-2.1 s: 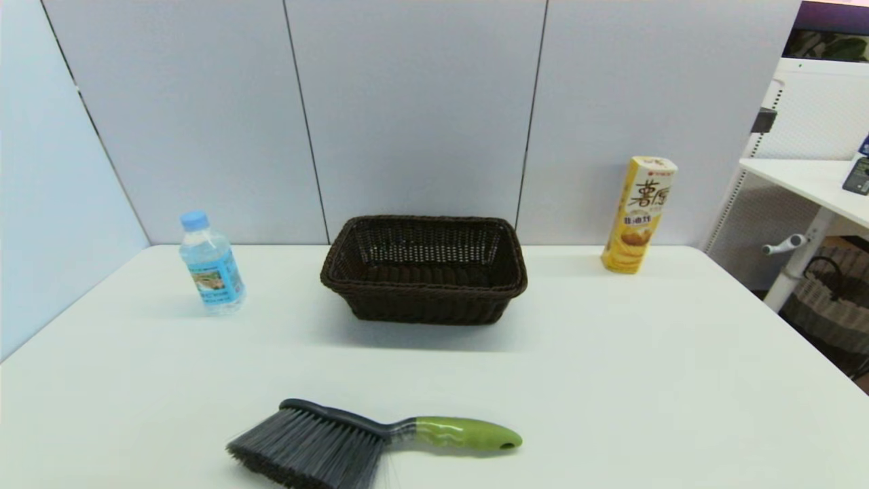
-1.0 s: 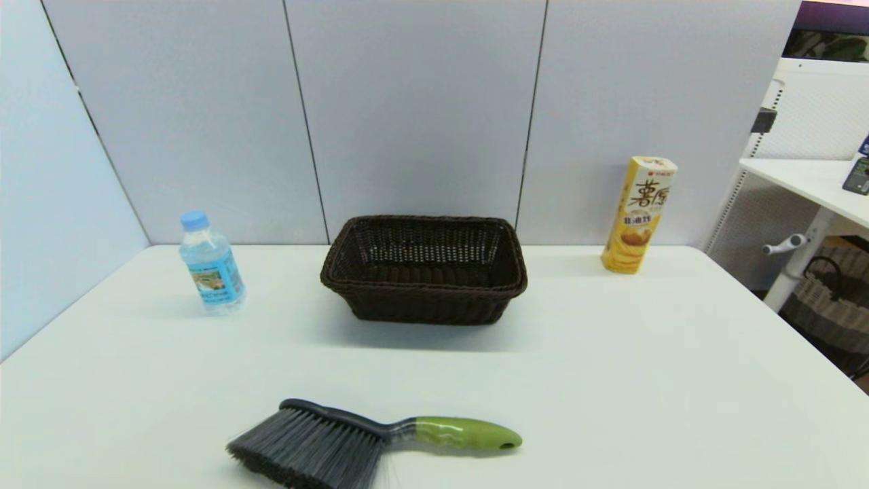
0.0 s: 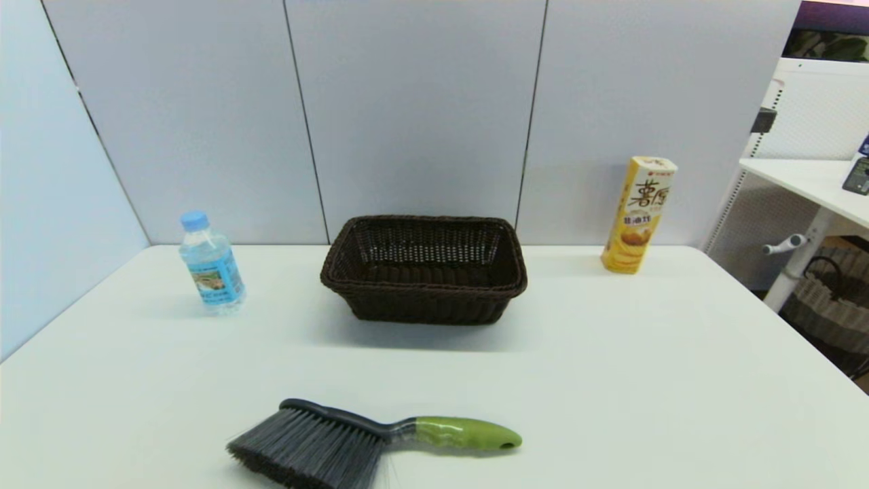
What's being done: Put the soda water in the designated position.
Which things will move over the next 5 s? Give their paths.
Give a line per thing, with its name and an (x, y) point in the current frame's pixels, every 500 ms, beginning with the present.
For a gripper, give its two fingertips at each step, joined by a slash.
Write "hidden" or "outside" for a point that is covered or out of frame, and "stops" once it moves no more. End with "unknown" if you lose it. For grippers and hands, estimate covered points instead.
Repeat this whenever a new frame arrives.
clear water bottle with blue cap and label: (212, 266) (212, 266) (212, 266) (212, 266) (212, 266) (212, 265) (212, 263) (213, 258) (204, 248) (185, 203) (211, 167)
robot's left gripper: outside outside/(95, 144) (149, 177)/(220, 180) (160, 223)/(226, 227) (175, 241)/(237, 242) (190, 247)/(248, 246) (190, 245)/(248, 244) (199, 242)/(244, 239) (203, 230)/(231, 229) (162, 190)/(196, 190) (210, 133)/(244, 135)

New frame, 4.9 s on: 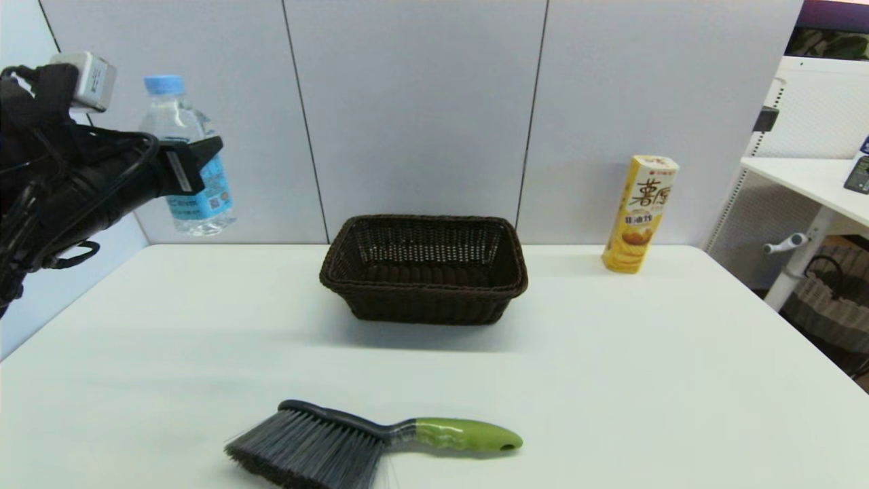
clear water bottle with blue cap and label: (187, 160) (274, 185) (324, 238) (356, 281) (376, 312) (395, 326) (413, 326) (416, 333) (420, 340) stops
robot's left gripper: (180, 139)/(216, 140) (303, 152)/(324, 159) (359, 233)/(369, 257) (386, 252)/(396, 277) (401, 283)/(413, 312) (421, 298)/(433, 329) (438, 300)/(453, 327) (441, 314)/(456, 340) (438, 310)/(460, 349) (414, 254)/(451, 295) (303, 176)/(362, 190)

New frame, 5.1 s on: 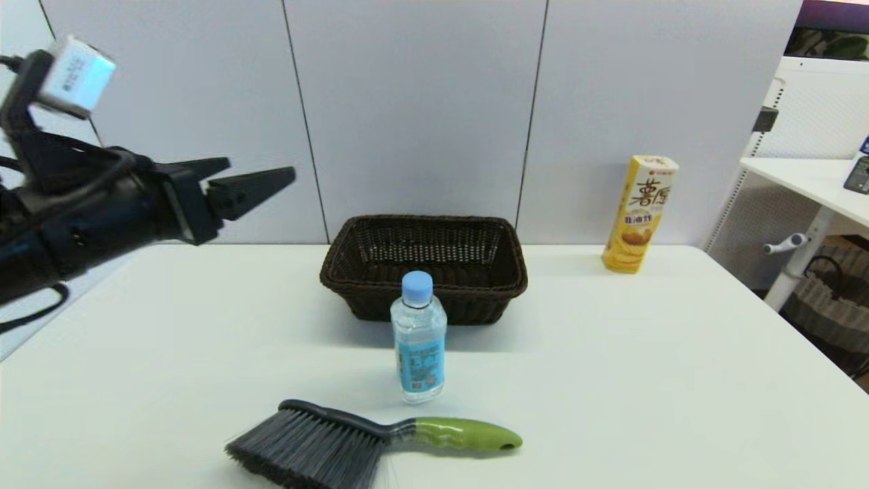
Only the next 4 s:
robot's left gripper: (240, 160)/(306, 171) (44, 250)/(148, 262) outside/(102, 450) outside outside stops

